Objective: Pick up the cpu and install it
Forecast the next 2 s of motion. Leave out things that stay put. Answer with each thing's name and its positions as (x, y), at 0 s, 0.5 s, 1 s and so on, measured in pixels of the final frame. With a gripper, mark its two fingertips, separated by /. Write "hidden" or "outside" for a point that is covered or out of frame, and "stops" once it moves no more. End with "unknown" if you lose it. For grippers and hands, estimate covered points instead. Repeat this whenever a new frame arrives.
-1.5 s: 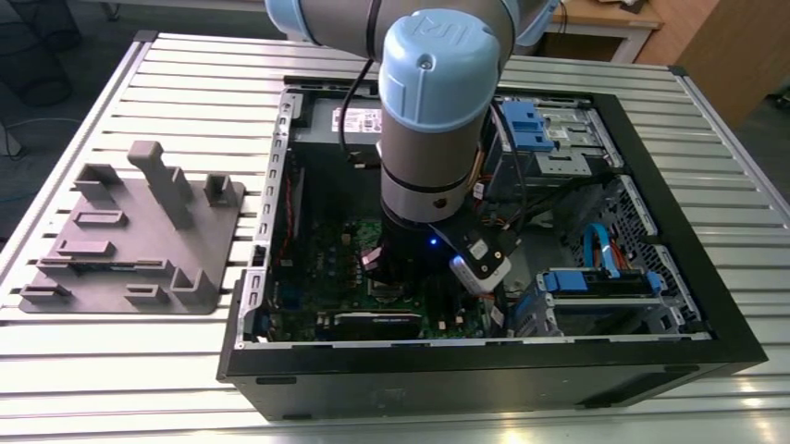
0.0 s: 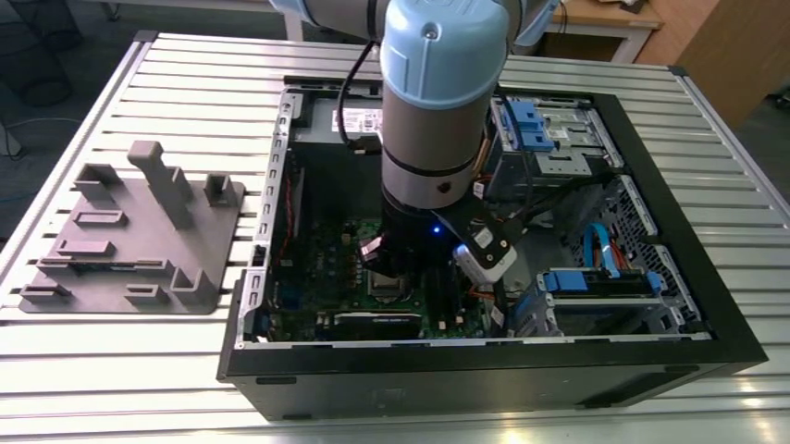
gripper: (419, 292)/(419, 292) (416, 290)/(415, 291) (407, 290)/(406, 290) (402, 290)/(402, 290) (403, 285)/(402, 285)

